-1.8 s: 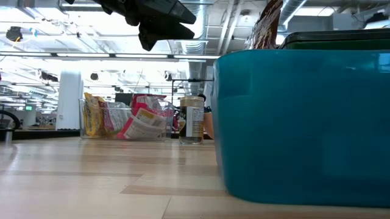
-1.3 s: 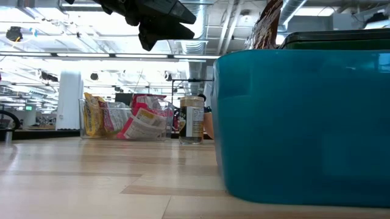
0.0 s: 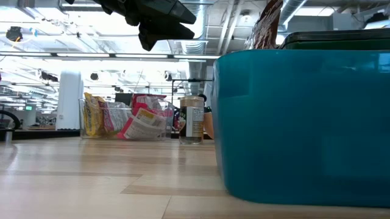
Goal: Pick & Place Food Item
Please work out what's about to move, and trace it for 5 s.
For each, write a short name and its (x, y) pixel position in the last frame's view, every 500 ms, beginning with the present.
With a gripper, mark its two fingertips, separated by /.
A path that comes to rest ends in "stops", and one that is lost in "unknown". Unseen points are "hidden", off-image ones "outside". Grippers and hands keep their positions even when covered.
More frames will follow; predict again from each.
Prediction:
yellow, pink and teal snack bag: hidden hidden (344, 27) (288, 27) (244, 28) (237, 32) (231, 37) (231, 39) (231, 41) stops
robot's left gripper: (193, 35)/(194, 21) (193, 35)/(194, 21) (199, 14)/(198, 0) (202, 9)/outside (203, 23)/(206, 15) (198, 28)/(204, 22) (206, 43)/(216, 37) (208, 39)/(218, 31) (211, 30)/(221, 20) (212, 35)/(220, 26) (212, 38)/(218, 32)
robot's right gripper: outside outside (353, 14)/(353, 14) (301, 9)/(301, 9) (257, 12)/(257, 12) (247, 17)/(247, 17) (241, 16)/(241, 16) (241, 16)/(241, 16) (242, 18)/(242, 18) (240, 21)/(240, 21) (240, 21)/(240, 21)

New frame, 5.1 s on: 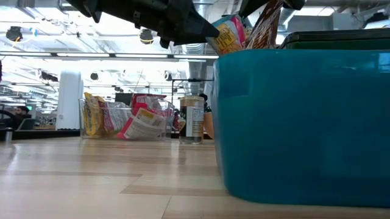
yellow, pink and teal snack bag: (233, 43) (232, 43) (232, 44) (225, 42) (213, 37) (187, 37) (161, 46) (145, 69) (139, 85) (136, 98) (134, 103)
robot's left gripper: (212, 38)/(217, 34) (214, 36)/(215, 36) (214, 36)/(214, 36) (212, 40)/(212, 40) (201, 26)/(201, 26) (174, 15)/(174, 15) (153, 26)/(153, 26) (140, 47)/(140, 47) (133, 62)/(133, 62) (129, 79)/(129, 79) (127, 87)/(127, 87)
robot's right gripper: (240, 21)/(240, 21) (240, 21)/(240, 21) (238, 20)/(241, 22) (247, 8)/(254, 15) outside outside (287, 22)/(288, 23) (287, 25)/(287, 25) (286, 24)/(286, 24) stops

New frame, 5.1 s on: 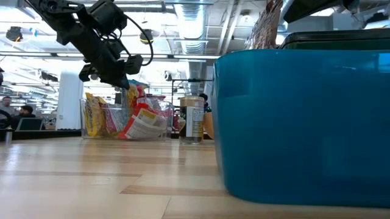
robot's left gripper: (127, 87)/(128, 87) (125, 89)/(131, 88) (121, 78)/(132, 75) (133, 65)/(139, 61) (145, 50)/(146, 48) (160, 41)/(160, 41) (173, 56)/(173, 56) (173, 88)/(173, 88) (175, 105)/(175, 105) (175, 107)/(175, 107) (172, 112)/(172, 112)
robot's right gripper: (285, 23)/(285, 23) (284, 22)/(284, 23) (284, 22)/(284, 22) (284, 22)/(284, 22) (284, 21)/(284, 21) (285, 23)/(285, 23) (278, 32)/(278, 32) (272, 39)/(272, 39) (278, 62)/(278, 62) (247, 65)/(247, 65) (216, 63)/(216, 63)

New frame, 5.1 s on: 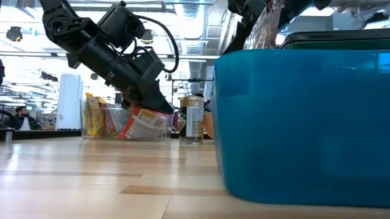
robot's left gripper: (172, 112)/(172, 112) (172, 112)/(172, 112) (172, 112)/(173, 111) (170, 113)/(181, 106) (170, 118)/(182, 114) (179, 131)/(193, 131) (178, 131)/(194, 129) (183, 132)/(199, 129) (189, 132)/(206, 131) stops
robot's right gripper: (219, 67)/(219, 67) (229, 81)/(229, 81) (244, 80)/(244, 80) (241, 78)/(241, 78) stops

